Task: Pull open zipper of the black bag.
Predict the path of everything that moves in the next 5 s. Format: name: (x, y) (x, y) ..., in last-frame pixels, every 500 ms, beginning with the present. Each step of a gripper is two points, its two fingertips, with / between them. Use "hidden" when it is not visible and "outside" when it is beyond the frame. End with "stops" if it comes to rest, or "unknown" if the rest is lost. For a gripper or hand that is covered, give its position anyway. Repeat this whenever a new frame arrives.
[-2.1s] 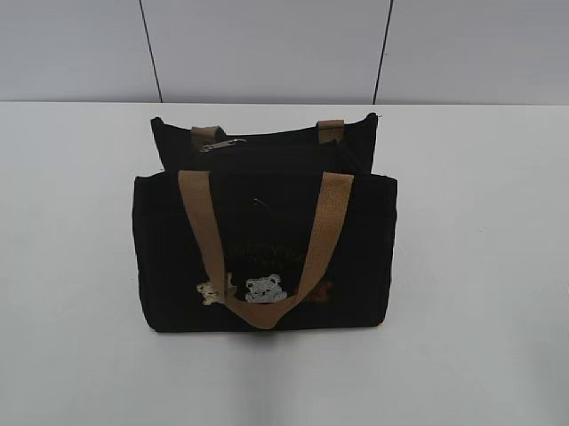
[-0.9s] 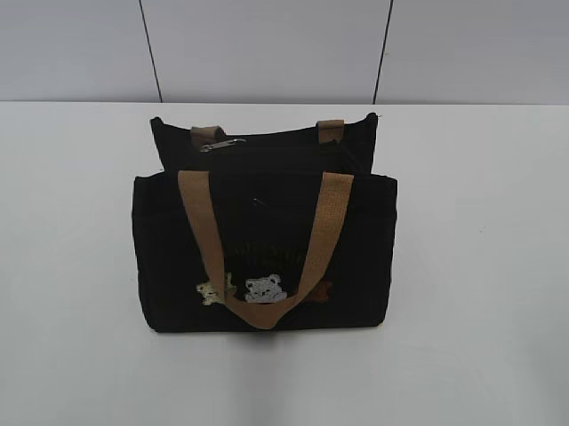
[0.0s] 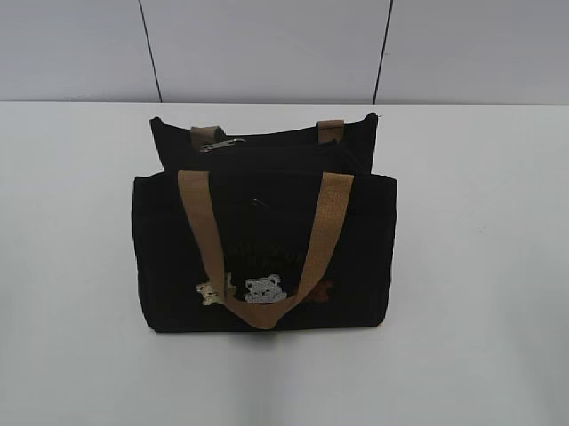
robot's left gripper: outside outside (34, 64)/(55, 96) (140, 101)/(146, 139) (168, 118)/(170, 146) (169, 130)/(170, 134) stops
robot's right gripper: outside outside (506, 62)/(546, 68) (379, 18)/(417, 35) (266, 40)/(310, 59) (216, 97)/(260, 113) (216, 120)/(259, 137) (214, 134)/(256, 150) (198, 135)/(235, 154) (205, 132)/(226, 142) (220, 121)/(230, 125)

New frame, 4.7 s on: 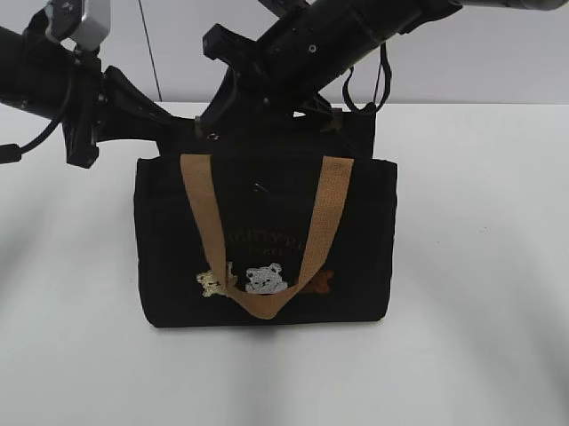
black tote bag with brown handles: (265, 220) (265, 223) (266, 225) (266, 227) (268, 225) (266, 226) (263, 228) (264, 227) (270, 226) (277, 223) (281, 223)
silver zipper pull: (216, 136) (218, 141) (220, 146) (222, 151) (225, 150) (222, 152) (215, 152) (215, 148) (247, 142) (309, 135) (362, 128)
robot's right gripper: (207, 129)/(223, 137) (260, 115)/(260, 115) (223, 120)/(251, 130) (198, 137)/(241, 155) (207, 135)/(249, 151) (217, 133)/(258, 151) (183, 127)/(221, 153) (199, 141)/(215, 151) (242, 132)/(243, 132) (311, 128)/(311, 128) (371, 119)/(371, 119)

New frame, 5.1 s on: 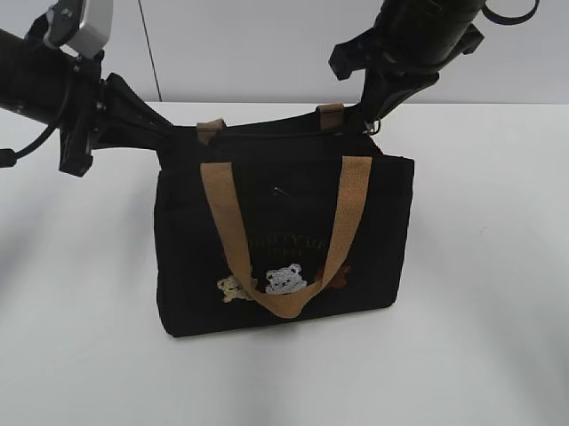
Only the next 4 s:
silver zipper pull: (371, 127) (378, 150) (371, 150) (365, 149) stops
robot's left gripper: (169, 136)/(169, 140) (157, 114)/(166, 133) (37, 54)/(73, 64) outside outside outside stops
robot's right gripper: (375, 119)/(375, 119) (345, 120)/(374, 114) (401, 84)/(449, 62) (529, 10)/outside outside outside stops

